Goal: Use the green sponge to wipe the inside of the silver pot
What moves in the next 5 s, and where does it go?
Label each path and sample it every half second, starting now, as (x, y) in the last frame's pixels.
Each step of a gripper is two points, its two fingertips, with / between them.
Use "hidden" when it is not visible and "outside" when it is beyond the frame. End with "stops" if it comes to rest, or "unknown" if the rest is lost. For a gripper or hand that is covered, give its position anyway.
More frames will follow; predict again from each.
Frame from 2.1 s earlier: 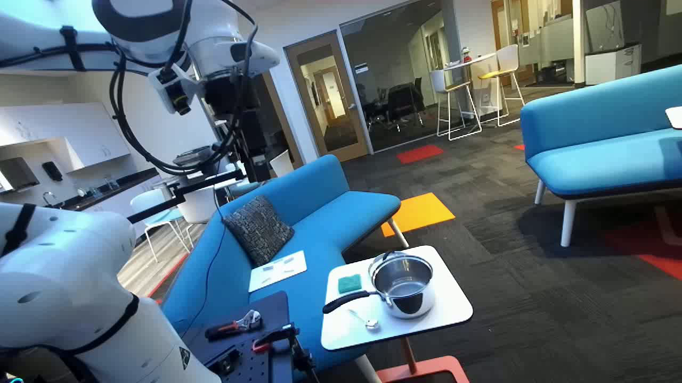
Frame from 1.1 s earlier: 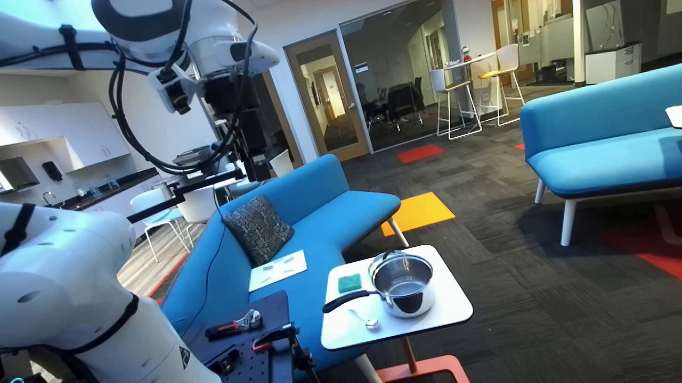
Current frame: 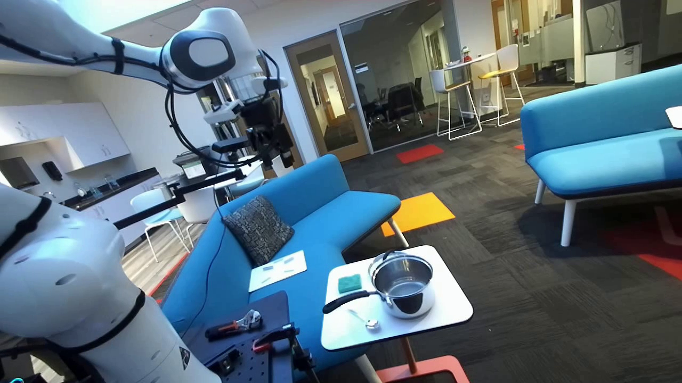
green sponge: (350, 283) (350, 283) (350, 283) (350, 283) (350, 283) (350, 283) (350, 283) (350, 283) (350, 281) (352, 271) (355, 257)
gripper: (290, 165)/(271, 165) (298, 172)/(278, 171) (299, 197)/(281, 193) (303, 223)/(290, 216) (313, 238)/(301, 230) (334, 250)/(322, 241) (345, 266)/(335, 256) (348, 277)/(341, 264) (352, 282)/(347, 269) (353, 280)/(352, 274) (357, 267)/(357, 266)

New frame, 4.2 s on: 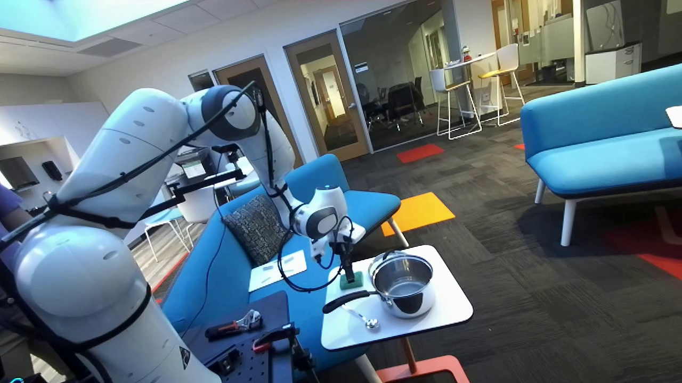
green sponge: (351, 280) (353, 266) (356, 252) (357, 240) (365, 243) (378, 254) (386, 265) (391, 274) (396, 282) hidden hidden
gripper: (353, 281)/(350, 271) (354, 277)/(353, 275) (359, 259)/(358, 258) (355, 235)/(355, 233) (364, 242)/(364, 241) (383, 255)/(383, 253) (385, 270)/(385, 268) (394, 280)/(394, 278) (399, 284)/(399, 282) (407, 288)/(407, 286) (407, 295)/(407, 293)

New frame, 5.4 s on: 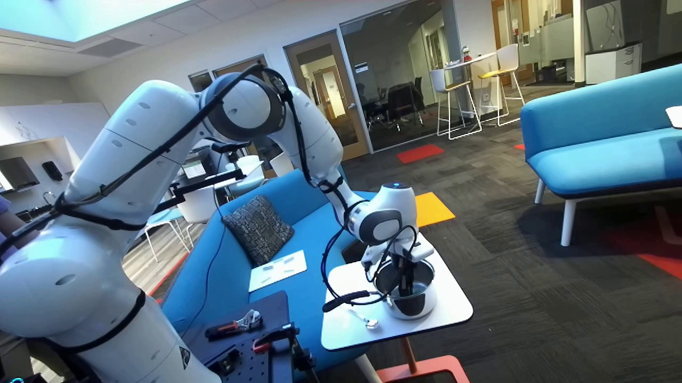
green sponge: hidden hidden hidden hidden hidden hidden hidden (418, 281) (404, 262) (366, 247) (343, 240)
gripper: (410, 302)/(410, 300) (410, 297)/(411, 295) (412, 298)/(412, 296) (418, 302)/(419, 300) (416, 299)/(416, 297) (415, 298)/(415, 296) (422, 300)/(423, 297) (419, 286)/(419, 283) (405, 266)/(405, 263) (367, 249)/(367, 246) (341, 240)/(340, 238)

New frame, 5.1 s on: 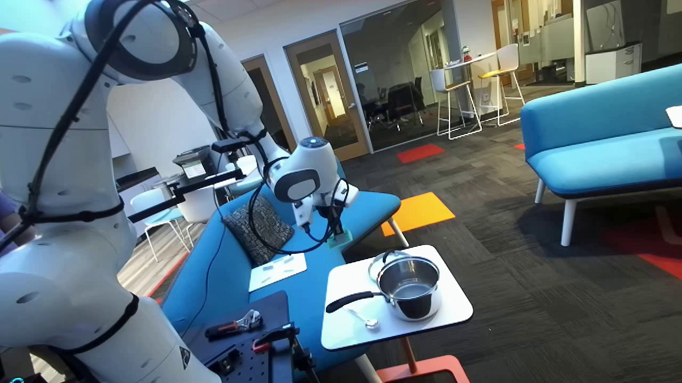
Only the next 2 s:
green sponge: (340, 239) (337, 246) (347, 259) (355, 269) (363, 279)
gripper: (340, 239)/(339, 238) (338, 248)/(337, 246) (345, 259)/(344, 257) (359, 273)/(358, 271) (367, 277)/(361, 269)

